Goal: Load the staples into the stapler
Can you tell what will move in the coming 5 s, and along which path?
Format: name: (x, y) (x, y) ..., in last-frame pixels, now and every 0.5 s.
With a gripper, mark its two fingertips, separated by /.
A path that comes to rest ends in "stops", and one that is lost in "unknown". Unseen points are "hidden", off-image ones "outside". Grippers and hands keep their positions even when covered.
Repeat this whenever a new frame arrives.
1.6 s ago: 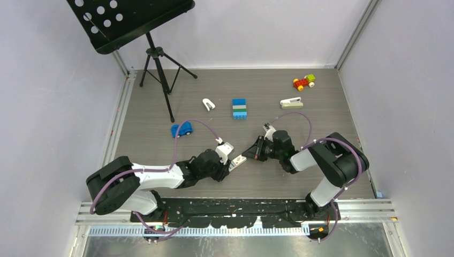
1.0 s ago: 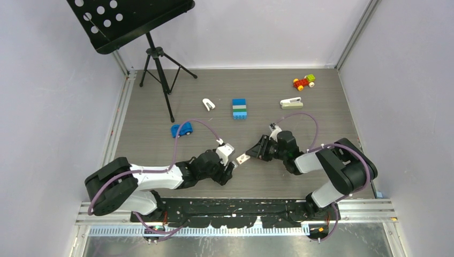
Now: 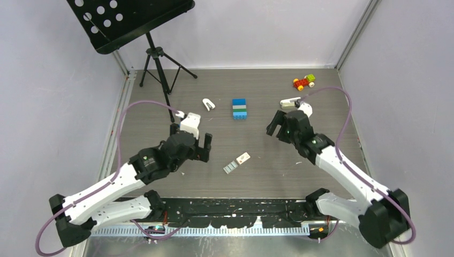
pale green and white stapler: (292, 104) (292, 104) (292, 104) (291, 104) (289, 113) (267, 136) (263, 144) (261, 144) (259, 144) (256, 142) (244, 144)
robot's left gripper: (188, 139)/(210, 146) (172, 130)/(194, 139) (174, 133)/(195, 144) (175, 133)/(196, 144) (177, 134)/(198, 146) (181, 137)/(201, 148) (199, 142)/(218, 148) (221, 140)/(238, 143) (242, 137)/(255, 136) (252, 136)/(254, 136) (238, 133)/(241, 135)
robot's right gripper: (269, 128)/(286, 134) (284, 105)/(300, 114) (294, 103)/(303, 114) (294, 102)/(300, 110) (292, 112)/(295, 115) (269, 133)/(272, 135) (266, 142)/(269, 142) (264, 142)/(268, 142) (261, 141)/(264, 141) (258, 139)/(261, 139) (250, 139)/(261, 138)

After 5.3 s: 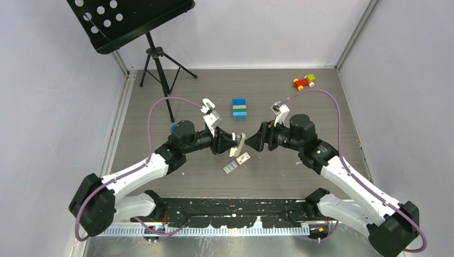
pale green and white stapler: (238, 145) (240, 150) (241, 150) (240, 150) (234, 150) (232, 147) (235, 144) (237, 145) (238, 153) (237, 155) (238, 149)
robot's left gripper: (234, 138)/(237, 142) (237, 144)/(238, 149) (240, 145)/(240, 151) (237, 143)/(238, 149) (220, 143)/(222, 148) (210, 145)/(213, 148) (207, 151)/(216, 157) (208, 134)/(220, 152) (230, 142)/(234, 165) (237, 153)/(238, 161) (239, 155)/(239, 159)
robot's right gripper: (246, 142)/(255, 138) (248, 151)/(252, 138) (244, 152)/(245, 141) (242, 150)/(243, 143) (246, 149)/(247, 142) (247, 144)/(248, 138) (251, 130)/(253, 124) (248, 139)/(249, 133) (247, 145)/(247, 139) stops

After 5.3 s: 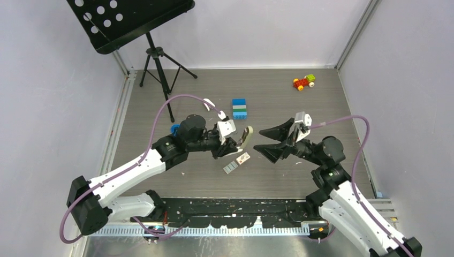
pale green and white stapler: (238, 143) (236, 132) (243, 135) (246, 135) stops
robot's left gripper: (236, 144)/(237, 148) (235, 133)/(238, 135) (243, 134)/(246, 136) (247, 134)/(250, 136) (248, 134)/(251, 136) (248, 135)/(251, 137) (240, 128)/(255, 140) (217, 107)/(237, 112) (200, 107)/(215, 106) (202, 108)/(209, 107) (206, 110)/(207, 110)
robot's right gripper: (255, 145)/(260, 131) (294, 134)/(313, 129) (301, 138)/(321, 136) (299, 140)/(319, 137) (297, 141)/(317, 137) (296, 141)/(316, 137) (296, 142)/(315, 137) (295, 142)/(315, 137) (294, 142)/(314, 138) stops

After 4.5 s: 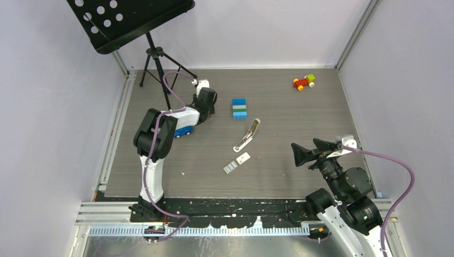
small white stapler: hidden hidden (217, 110) (226, 122) (242, 144) (247, 154) (245, 151) (241, 144) (241, 143) (240, 143) (239, 147)
robot's left gripper: (203, 108)/(209, 107) (206, 111)/(207, 110) (206, 113)/(208, 113) (221, 126)/(222, 127) (233, 143)/(233, 145) (239, 153)/(239, 154) (237, 153)/(238, 155) (237, 149)/(238, 150) (238, 150)/(239, 150) (234, 149)/(236, 149) (226, 154)/(227, 155)
robot's right gripper: (292, 143)/(312, 138) (291, 143)/(311, 138) (281, 143)/(300, 138) (265, 143)/(280, 140) (255, 146)/(267, 144) (247, 151)/(256, 148) (252, 144)/(261, 141) (247, 146)/(255, 147) (241, 148)/(246, 148) (241, 147)/(244, 148) (248, 146)/(252, 146)

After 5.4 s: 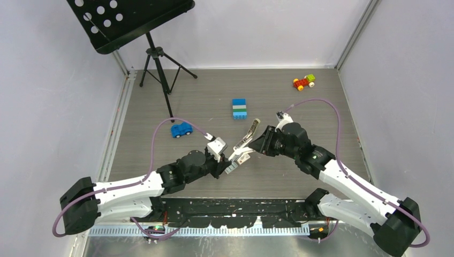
small white stapler: (240, 152) (235, 148) (231, 146) (235, 149) (238, 147) (240, 144) (241, 144) (247, 144) (253, 145) (259, 145) (253, 147)
robot's left gripper: (229, 161)/(231, 162) (221, 154)/(222, 155) (221, 156)/(222, 156) (225, 159)/(226, 159) (227, 158)/(228, 158) (231, 154)/(231, 154) (232, 154)/(233, 154) (226, 155)/(231, 155) (198, 146)/(216, 150) (180, 139)/(201, 148) (180, 140)/(200, 151)
robot's right gripper: (251, 145)/(255, 145) (250, 144)/(257, 144) (249, 144)/(258, 141) (243, 146)/(250, 140) (242, 150)/(249, 144) (244, 146)/(250, 139) (241, 141)/(244, 139) (243, 141)/(245, 139) (258, 140)/(261, 139) (262, 142)/(265, 142) (254, 143)/(257, 142)

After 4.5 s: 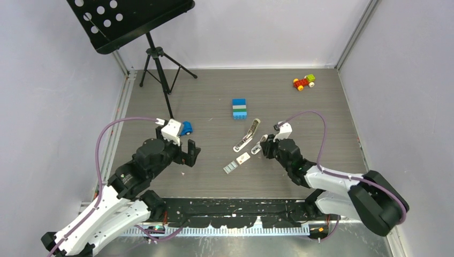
small white stapler: (259, 145) (252, 147) (249, 148) (250, 147) (250, 147) (250, 147) (250, 147) hidden hidden (250, 147) (250, 147)
white staple box sleeve: (243, 158) (242, 162) (242, 164) (242, 164) (242, 164) (242, 164) (242, 164) (242, 164) hidden hidden (280, 165)
robot's right gripper: (262, 142)/(265, 142) (254, 143)/(257, 143) (251, 146)/(253, 145) (252, 145)/(255, 145) (249, 145)/(258, 144) (248, 150)/(261, 149) (242, 156)/(255, 156) (239, 156)/(249, 156) (241, 161)/(248, 160) (259, 161)/(265, 162) (279, 155)/(290, 159)

